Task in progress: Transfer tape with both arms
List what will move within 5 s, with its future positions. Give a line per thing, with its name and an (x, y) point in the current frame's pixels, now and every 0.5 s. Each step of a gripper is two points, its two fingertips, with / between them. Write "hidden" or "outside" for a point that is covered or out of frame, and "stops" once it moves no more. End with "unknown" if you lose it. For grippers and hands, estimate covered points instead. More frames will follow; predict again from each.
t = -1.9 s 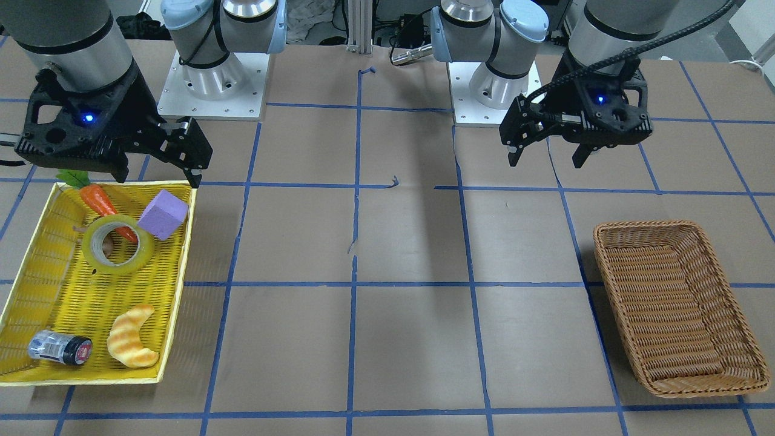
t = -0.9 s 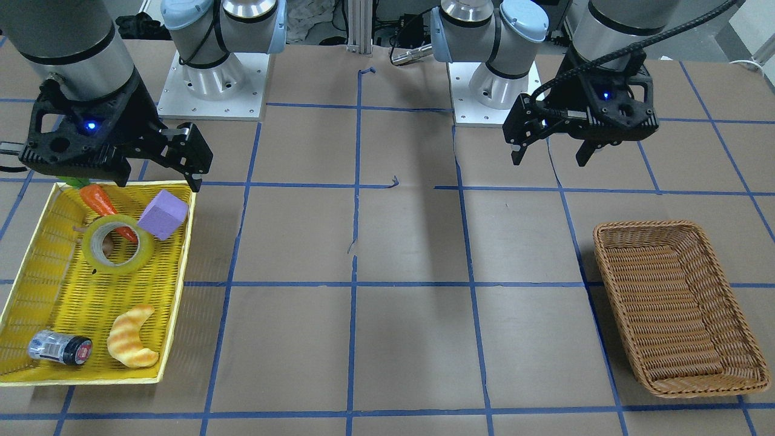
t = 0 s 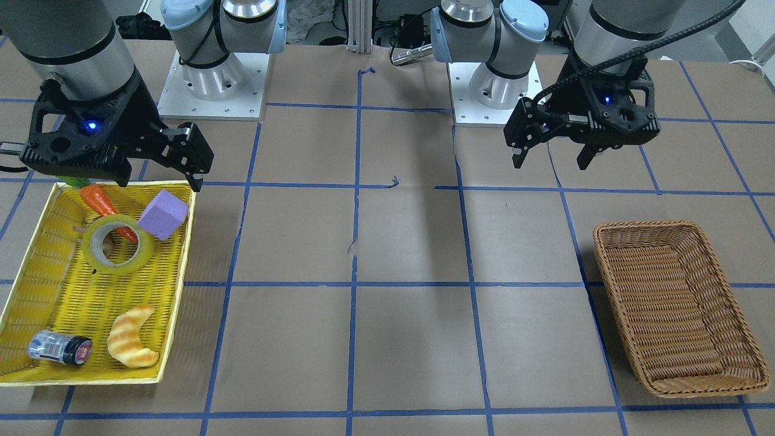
yellow tape roll: (117, 245) (117, 245) (117, 245) (117, 245) (117, 245) (117, 245) (117, 244) (116, 243) (115, 242) (131, 251) (162, 262)
robot's right gripper: (196, 185)/(130, 180) (196, 185)/(130, 181) (196, 185)/(130, 181) (196, 185)/(130, 181) (156, 194)/(87, 194) (90, 224)/(30, 226) (105, 241)/(56, 242) (112, 244)/(76, 244) (96, 246)/(84, 246) (55, 247)/(42, 248) (138, 269)/(125, 272)

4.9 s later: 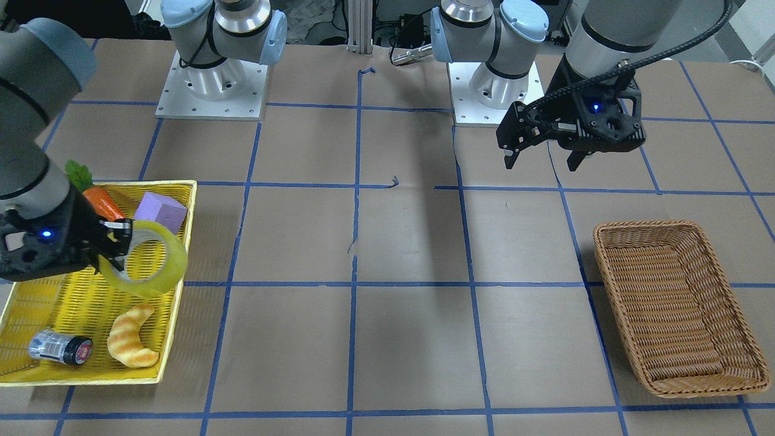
yellow tape roll: (144, 258) (231, 275) (318, 293) (353, 295) stops
robot's left gripper: (567, 166)/(510, 164) (568, 166)/(511, 165) (568, 166)/(511, 165) (569, 166)/(512, 165) (568, 166)/(511, 165) (565, 166)/(509, 165) (537, 169)/(482, 166) (481, 191)/(431, 187) (448, 218)/(402, 216) (425, 242)/(381, 241) (416, 269)/(372, 269)
robot's right gripper: (115, 264)/(101, 266) (239, 297)/(226, 299) (319, 303)/(308, 305) (335, 299)/(325, 301) (341, 295)/(314, 301) (314, 269)/(261, 276) (252, 211)/(192, 212) (234, 173)/(172, 172) (228, 171)/(165, 169) stops

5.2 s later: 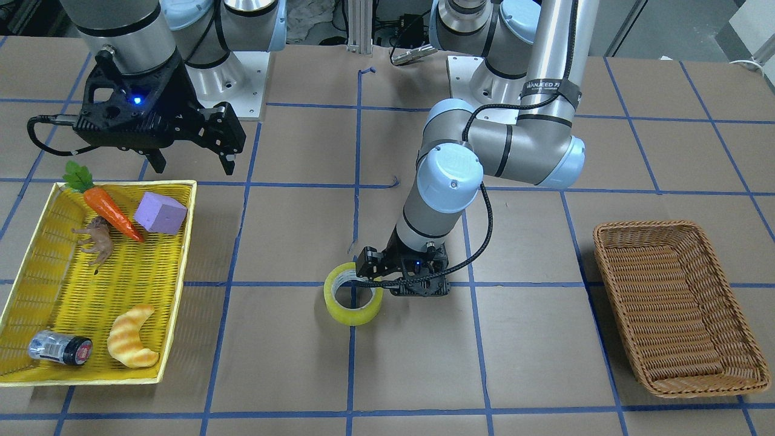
yellow tape roll: (354, 293) (354, 293) (361, 289) (368, 285) (381, 285) (483, 274) (628, 259) (644, 267) (652, 276) stops
robot's left gripper: (415, 283)/(370, 283) (412, 297)/(369, 298) (409, 288)/(371, 290) (398, 285)/(384, 286) (417, 284)/(407, 285) (523, 280)/(512, 281) (659, 260)/(648, 260) (708, 270)/(697, 270) (685, 278)/(675, 278) (720, 286)/(679, 287) (698, 277)/(647, 281)

